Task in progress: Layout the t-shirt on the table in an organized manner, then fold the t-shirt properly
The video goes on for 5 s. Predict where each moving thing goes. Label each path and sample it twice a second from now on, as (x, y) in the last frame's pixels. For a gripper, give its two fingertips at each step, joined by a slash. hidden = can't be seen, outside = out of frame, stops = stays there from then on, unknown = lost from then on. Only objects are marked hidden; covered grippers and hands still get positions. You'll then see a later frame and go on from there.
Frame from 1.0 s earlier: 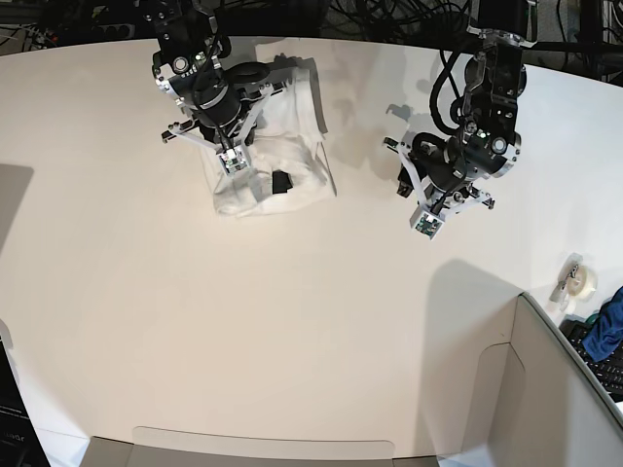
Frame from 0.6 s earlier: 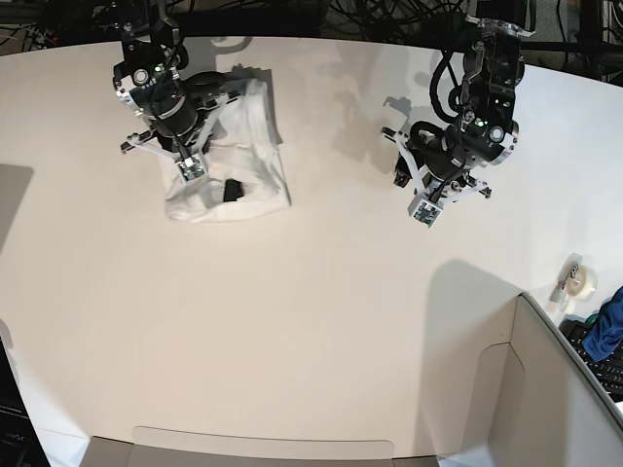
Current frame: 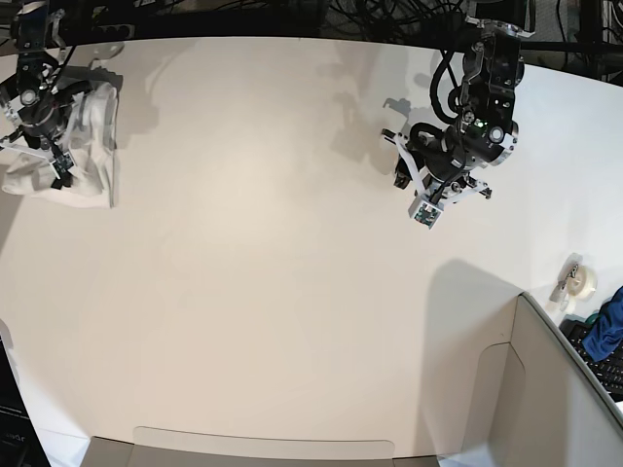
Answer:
folded white t-shirt: (60, 146) (49, 154) (68, 163) (39, 159) (20, 158) stops
robot's left gripper: (409, 187)/(394, 178) (408, 185)/(393, 176) (408, 183)/(393, 174) (408, 182)/(393, 173) (408, 177)/(393, 169) (408, 178)/(393, 169) (404, 177)/(389, 169) (400, 166)/(385, 157) (399, 159)/(383, 150) (463, 48)/(447, 41) outside
robot's right gripper: (52, 130)/(52, 130) (48, 166)/(48, 166) (59, 174)/(59, 174) (25, 166)/(25, 166) (14, 166)/(14, 166) outside outside (11, 65)/(11, 65) outside outside outside

